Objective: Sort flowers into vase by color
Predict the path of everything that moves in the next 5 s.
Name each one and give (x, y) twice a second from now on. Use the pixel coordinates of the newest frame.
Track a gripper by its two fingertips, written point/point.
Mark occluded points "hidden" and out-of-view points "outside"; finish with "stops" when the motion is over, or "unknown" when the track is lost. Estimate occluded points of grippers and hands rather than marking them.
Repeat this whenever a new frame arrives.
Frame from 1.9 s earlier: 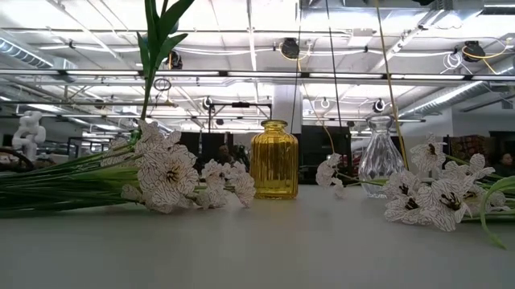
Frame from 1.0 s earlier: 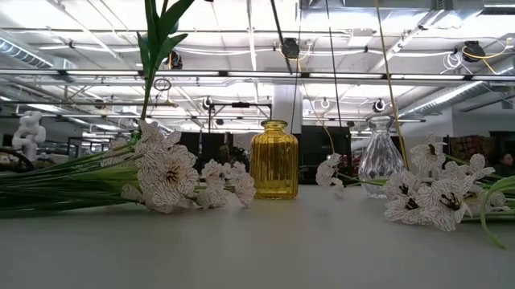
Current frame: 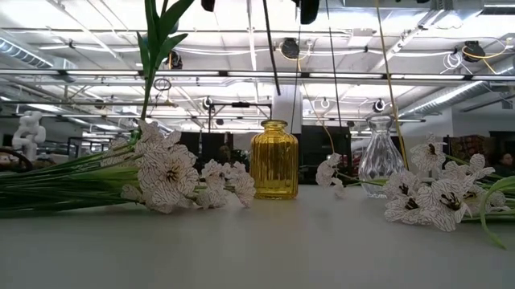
red tulip: (270, 40) (271, 41) (269, 49) (264, 66) (259, 83) (257, 88) (257, 89) (258, 90) (260, 91) stops
robot's right gripper: outside outside outside (247, 9)/(247, 10) (249, 44)/(255, 57) (305, 74)/(320, 82) (268, 157)/(286, 164) (256, 173)/(273, 178) (251, 187)/(268, 191) (264, 190)/(265, 190) (268, 154)/(268, 154)

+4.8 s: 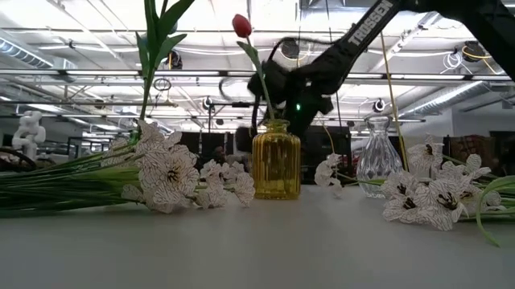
red tulip: hidden hidden hidden hidden hidden hidden hidden hidden (237, 7) (250, 23) (266, 42)
robot's right gripper: (265, 172)/(265, 172) (275, 96)/(275, 96) outside outside outside outside outside outside outside outside outside

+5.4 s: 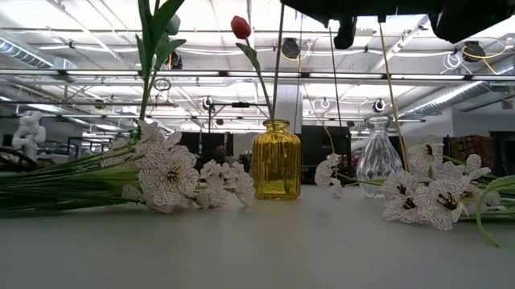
red tulip: (278, 58) (280, 71) (267, 83) stops
robot's left gripper: outside outside (132, 1)/outside (91, 69)/(86, 69) (110, 112)/(104, 115) (108, 116)/(106, 118) (92, 110)/(91, 107) (90, 98)/(88, 92) stops
robot's right gripper: outside (274, 27)/(276, 30) (290, 39)/(295, 47) outside/(331, 7) outside/(332, 7) (329, 15)/(331, 24) (302, 113)/(301, 118) (261, 154)/(260, 158) (259, 182)/(255, 186) (257, 197)/(257, 197) (271, 196)/(271, 196)

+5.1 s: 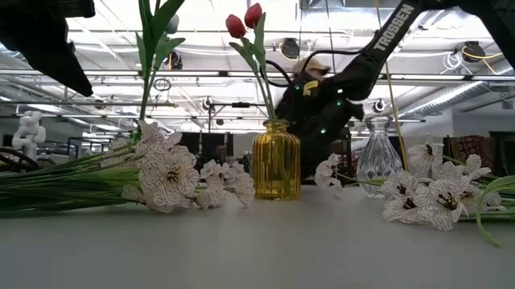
long-stemmed red tulip: hidden (259, 181) (259, 181) (259, 180) (268, 166) (303, 100) (338, 35) (334, 18) (303, 34) (272, 50) (265, 57)
robot's left gripper: (91, 96)/(89, 91) (91, 96)/(88, 91) (91, 96)/(89, 91) (91, 96)/(89, 91) (92, 96)/(89, 90) (95, 90)/(92, 83) outside outside outside outside outside
robot's right gripper: (279, 194)/(279, 194) (332, 179)/(331, 179) (270, 175)/(271, 173) (258, 195)/(259, 194) (274, 182)/(274, 182) (308, 90)/(308, 90) outside outside outside outside outside

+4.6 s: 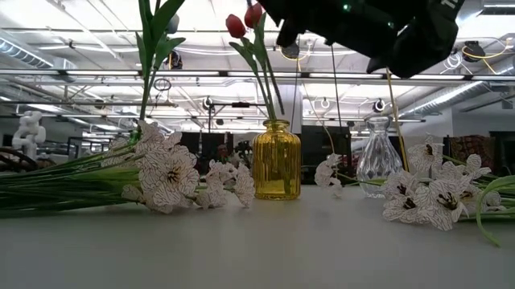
long-stemmed red tulip: (266, 53) (265, 58) (258, 61) (253, 63) stops
robot's right gripper: outside outside (235, 8)/(235, 8) (233, 35)/(233, 38) (251, 20)/(252, 31) (321, 7)/(318, 20) (408, 12)/(398, 35) outside outside outside outside

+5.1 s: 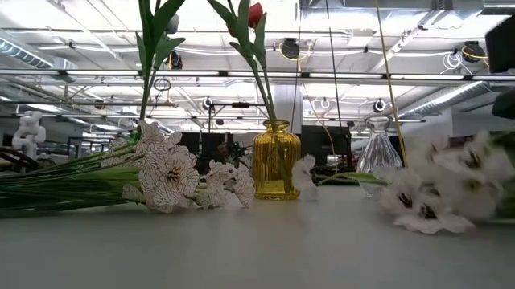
white flower bunch: (445, 183) hidden (382, 10) (365, 23) (340, 42) (333, 47) (335, 50) (343, 53) (361, 60) (362, 65) (361, 67)
robot's left gripper: outside outside outside outside (100, 14)/outside (99, 19)/outside (99, 19)/outside (92, 55)/(56, 30) (87, 65)/(53, 41) (62, 124)/(20, 112) (35, 192)/outside
robot's right gripper: outside outside outside (332, 17)/(333, 17) (333, 37)/(334, 37) (331, 57)/(332, 57) (333, 62)/(338, 64) (342, 63)/(348, 66) (362, 78)/(370, 84) (382, 73)/(389, 86) (399, 58)/(401, 75)

